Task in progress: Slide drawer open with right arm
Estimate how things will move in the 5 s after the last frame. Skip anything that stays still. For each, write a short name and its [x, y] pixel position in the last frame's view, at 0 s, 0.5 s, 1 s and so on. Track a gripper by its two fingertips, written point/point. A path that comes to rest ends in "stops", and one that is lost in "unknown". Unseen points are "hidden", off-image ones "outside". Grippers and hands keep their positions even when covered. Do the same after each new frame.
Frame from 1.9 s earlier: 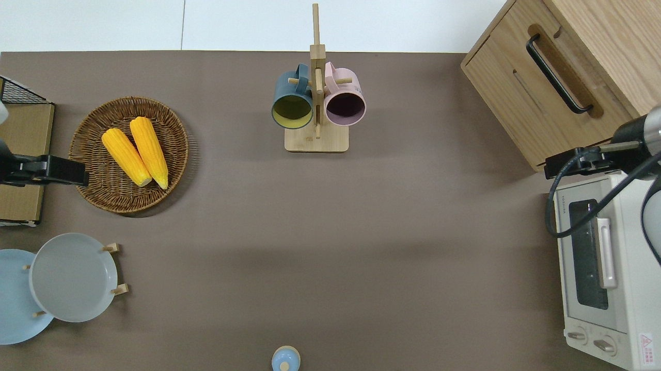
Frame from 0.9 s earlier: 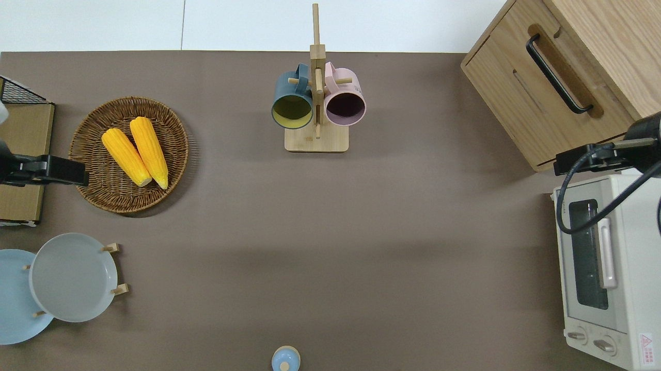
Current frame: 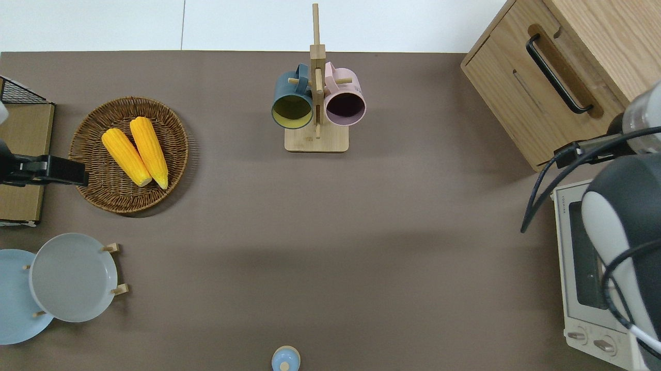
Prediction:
wooden drawer with black handle: [623, 39] [623, 39] [623, 39] [623, 39] [623, 39] [623, 39] [623, 39] [623, 39] [623, 39] [618, 42] [600, 52]
small green carton: hidden hidden hidden hidden hidden hidden hidden hidden hidden [601, 68] [585, 78]
right gripper: [555, 155]/[558, 166] [538, 138]/[541, 149] [564, 106]/[567, 117] [592, 74]/[595, 84] [580, 68]/[584, 78] [566, 68]/[569, 75] [564, 63]/[567, 70] [562, 59]/[566, 65] [557, 59]/[562, 65] [549, 64]/[554, 70] [530, 76]/[535, 82]

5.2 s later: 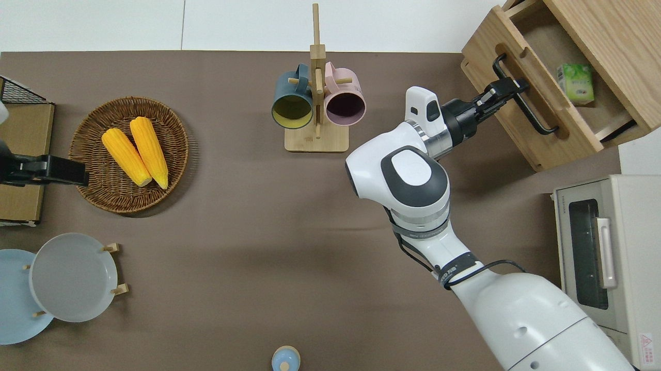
wooden drawer with black handle: [591, 58] [558, 77] [536, 91] [516, 104] [512, 106] stops
small green carton: [575, 85] [544, 104] [522, 118] [502, 130] [499, 133] [498, 133] [498, 133] [498, 133] [498, 133] [498, 133] hidden
right gripper: [521, 81]/[526, 89] [486, 103]/[490, 111] [460, 120]/[465, 128] [439, 133]/[443, 140] [436, 134]/[441, 142] [433, 133]/[437, 139] [429, 135]/[433, 142] [426, 140]/[429, 147] [442, 139]/[445, 148] [476, 134]/[480, 145] [505, 137]/[507, 148]

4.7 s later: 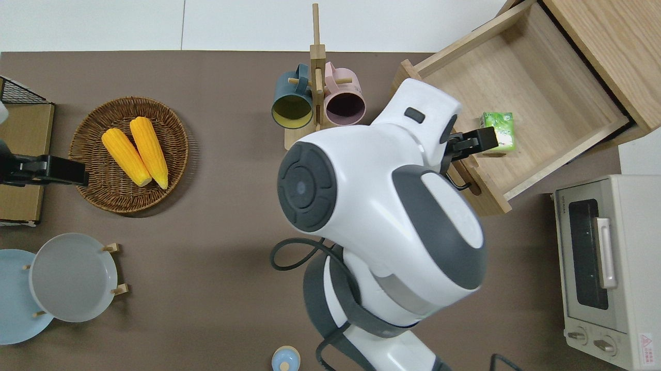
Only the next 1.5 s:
right gripper: [493, 132]/[496, 143] [508, 139]/[510, 150] [512, 137]/[513, 150] [559, 138]/[560, 150]

